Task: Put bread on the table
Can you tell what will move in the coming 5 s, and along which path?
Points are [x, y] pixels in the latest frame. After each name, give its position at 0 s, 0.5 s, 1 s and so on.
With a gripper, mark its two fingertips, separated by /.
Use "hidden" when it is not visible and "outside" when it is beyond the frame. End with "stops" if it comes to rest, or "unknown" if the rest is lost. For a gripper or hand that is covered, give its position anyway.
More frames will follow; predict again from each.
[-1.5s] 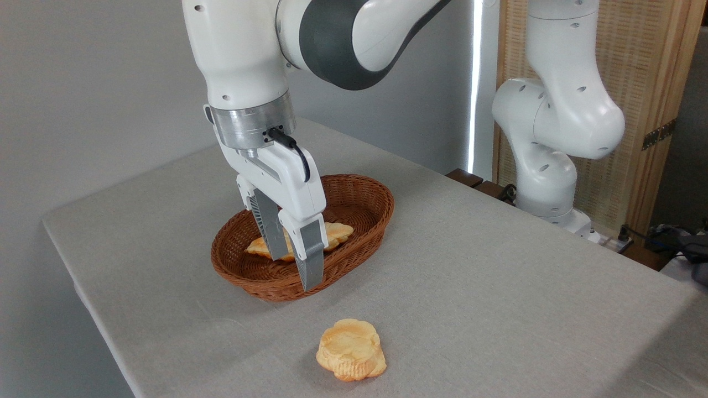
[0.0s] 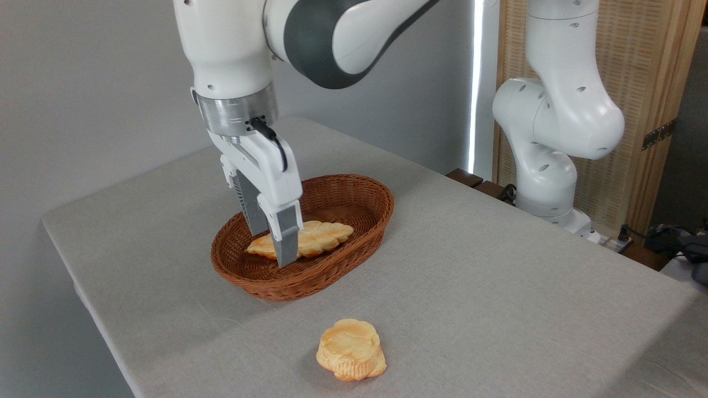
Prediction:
long golden croissant bread: [300, 240] [300, 240] [300, 240] [301, 241] [302, 241] [302, 241] [300, 239] [292, 221] [319, 217] [356, 245] [364, 274]
robot gripper: [284, 265]/[256, 234] [289, 254]/[269, 228] [294, 243]/[282, 222] [300, 254]/[288, 233] [302, 260]/[291, 238] [300, 254]/[293, 240] [298, 251]/[291, 237] [289, 231]/[283, 218] [319, 228]/[306, 214] [362, 258]/[344, 242] [375, 276]/[344, 253]

